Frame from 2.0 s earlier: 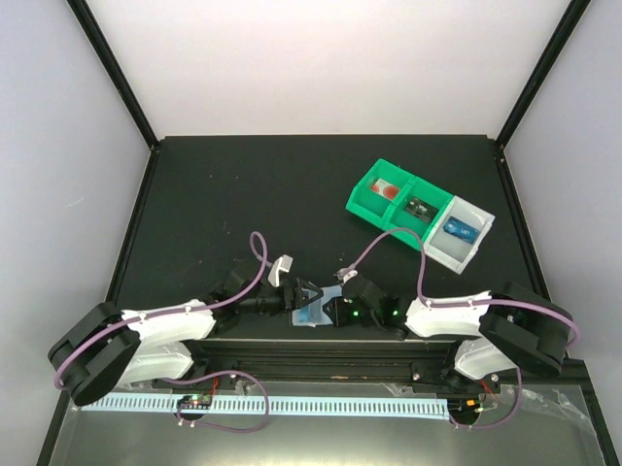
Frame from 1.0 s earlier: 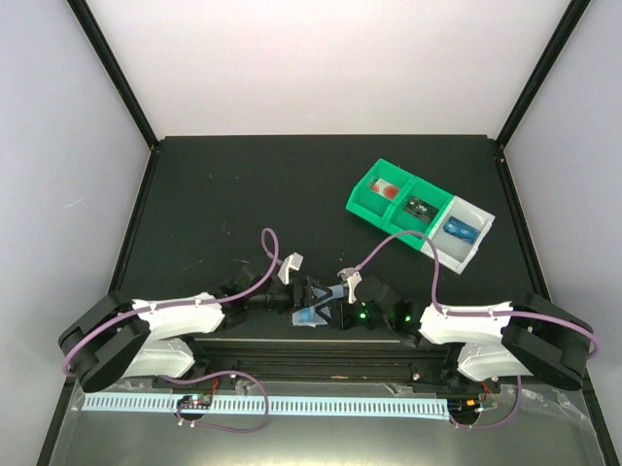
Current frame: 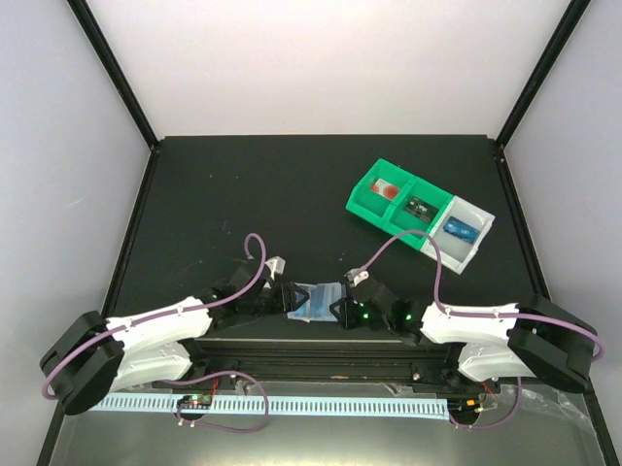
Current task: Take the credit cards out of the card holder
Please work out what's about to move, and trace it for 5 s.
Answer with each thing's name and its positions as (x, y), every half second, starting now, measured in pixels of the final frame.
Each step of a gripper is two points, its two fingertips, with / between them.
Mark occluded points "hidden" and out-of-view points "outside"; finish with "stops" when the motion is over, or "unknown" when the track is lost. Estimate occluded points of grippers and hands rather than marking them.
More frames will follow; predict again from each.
robot's left gripper: (291, 300)/(308, 296) (283, 304)/(298, 301) (287, 305)/(294, 304) (288, 305)/(294, 304) (289, 305)/(294, 304) (289, 306)/(294, 305) (290, 308)/(296, 307) (290, 295)/(300, 293) (307, 295)/(318, 291) (310, 295)/(322, 292) (315, 294)/(321, 292)
robot's right gripper: (330, 308)/(339, 306) (326, 303)/(337, 302) (323, 306)/(338, 304) (318, 302)/(335, 302) (312, 301)/(328, 301) (306, 298)/(320, 297) (305, 301)/(319, 300) (326, 292)/(334, 290) (336, 296)/(338, 295) (337, 299)/(339, 299) (334, 300)/(336, 300)

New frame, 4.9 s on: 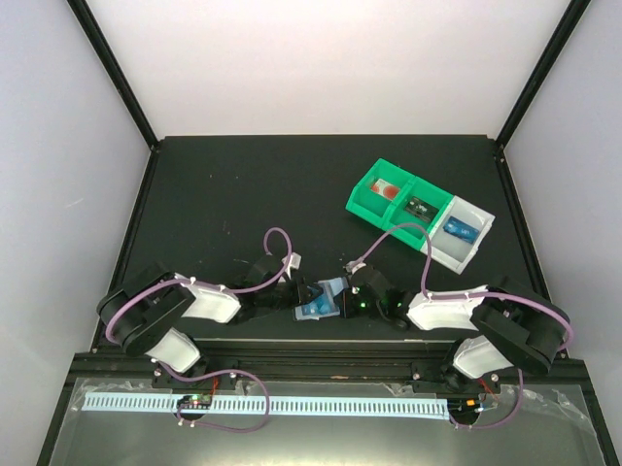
blue credit card: (321, 298) (319, 295) (310, 287) (307, 279) (305, 271) (306, 270) (308, 272) stops
robot's left gripper: (314, 294)/(322, 291) (316, 292)/(316, 292) (305, 284)/(306, 284) (291, 267)/(292, 268) (295, 268)/(296, 269) (304, 272)/(305, 273) (304, 274)/(305, 275) (305, 276)/(305, 277) stops
robot's right gripper: (334, 300)/(336, 300) (334, 300)/(336, 299) (335, 299)/(340, 298) (328, 280)/(335, 280) (320, 270)/(328, 274) (319, 267)/(327, 275) (311, 267)/(319, 275) (311, 269)/(317, 276) (312, 269)/(319, 276) (312, 270)/(319, 276) (313, 272)/(313, 273)

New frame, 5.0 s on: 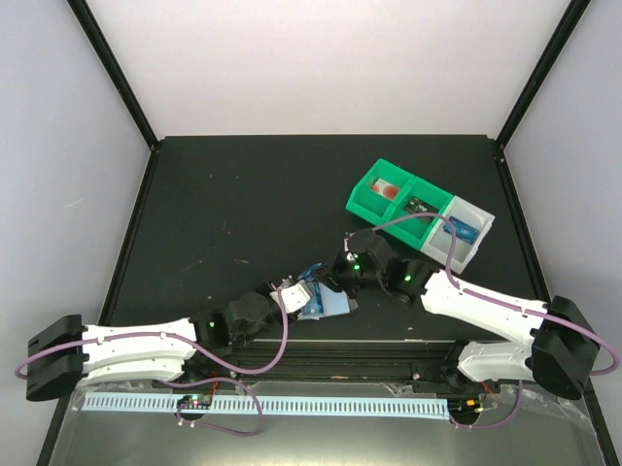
blue credit card: (311, 272) (317, 261) (342, 240) (407, 210) (457, 206) (470, 222) (469, 223) (465, 224) (463, 227) stops
robot's left gripper: (304, 279)/(305, 280) (292, 270)/(315, 296) (283, 267)/(311, 288) (280, 276)/(305, 288) (280, 286)/(305, 295) (280, 293)/(304, 302) (281, 292)/(305, 300) (282, 293)/(307, 300) (283, 291)/(309, 298) (279, 290)/(306, 293) (286, 291)/(310, 294)
robot's right gripper: (313, 272)/(313, 273) (324, 263)/(324, 263) (347, 249)/(348, 249) (405, 212)/(405, 212) (474, 208)/(474, 208) (476, 225)/(476, 225) (473, 224)/(474, 225) (470, 223)/(472, 225) (469, 221)/(472, 224) (471, 214)/(478, 221) (443, 200)/(452, 206)

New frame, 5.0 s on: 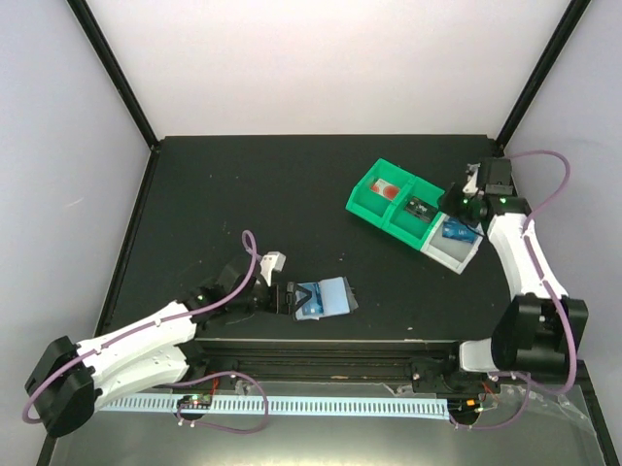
robot's left gripper: (287, 292)/(311, 294) (299, 298)/(309, 298) (302, 305)/(303, 305) (303, 306)/(303, 306) (302, 306)/(303, 306) (297, 305)/(299, 305) (295, 306)/(296, 306) (296, 305)/(297, 305) (296, 305)/(297, 305) (293, 305)/(294, 305) (301, 295)/(305, 295)
robot's right gripper: (439, 200)/(449, 206) (390, 232)/(399, 234) (339, 271)/(347, 271) (316, 294)/(323, 293) (314, 295)/(321, 295) (316, 293)/(325, 291) (312, 292)/(320, 291) (315, 291)/(317, 291) (321, 290)/(321, 290) (326, 289)/(327, 289) (327, 289)/(331, 289)

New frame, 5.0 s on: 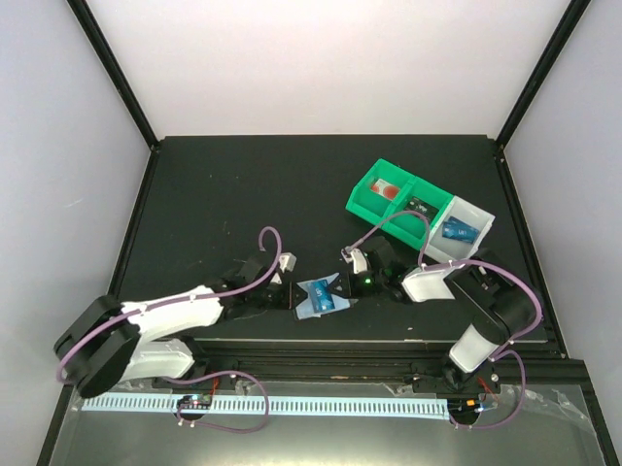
blue credit card: (322, 296) (321, 296) (319, 296) (319, 295) (326, 289) (330, 274) (330, 265) (328, 264) (326, 272) (323, 293) (320, 313)
robot's left gripper: (303, 296)/(306, 296) (306, 301)/(307, 301) (307, 301)/(307, 301) (305, 300)/(307, 300) (299, 291)/(312, 291) (297, 284)/(311, 281) (306, 278)/(314, 276) (318, 278)/(321, 277) (316, 280)/(316, 280) (307, 311)/(307, 311) (306, 323)/(306, 323)
robot's right gripper: (327, 289)/(331, 289) (325, 288)/(330, 288) (323, 290)/(327, 290) (326, 289)/(326, 289) (334, 284)/(334, 284) (339, 269)/(339, 269) (341, 259)/(341, 259) (339, 261)/(339, 261) (334, 267)/(337, 267) (339, 282)/(344, 274) (339, 296)/(343, 287)

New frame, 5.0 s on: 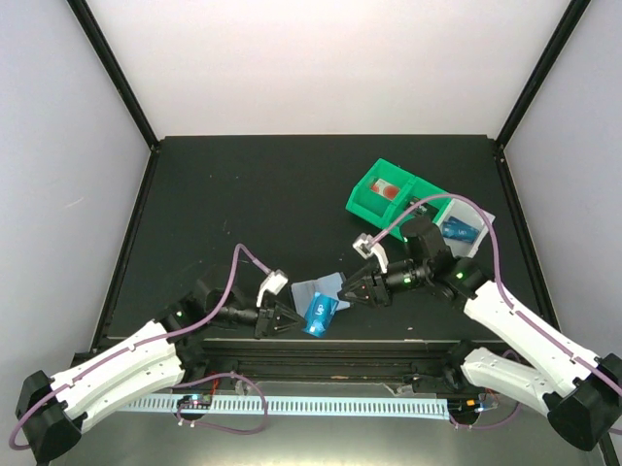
blue credit card: (320, 315) (320, 317) (320, 317) (320, 308) (338, 263) (407, 221) (466, 218) (461, 220) (459, 225) (458, 231) (457, 233)
robot's left gripper: (305, 323)/(306, 324) (306, 326)/(306, 326) (306, 326)/(306, 326) (302, 313)/(306, 327) (281, 289)/(300, 303) (273, 283)/(296, 294) (274, 283)/(298, 293) (278, 285)/(301, 294) (279, 288)/(301, 297) stops
robot's right gripper: (339, 296)/(343, 288) (334, 301)/(336, 295) (331, 303)/(331, 303) (329, 300)/(329, 300) (350, 253)/(350, 253) (418, 221)/(418, 221) (476, 216)/(477, 216) (470, 216)/(470, 216) (467, 223)/(468, 223) (469, 219)/(477, 226) (457, 201)/(466, 210)

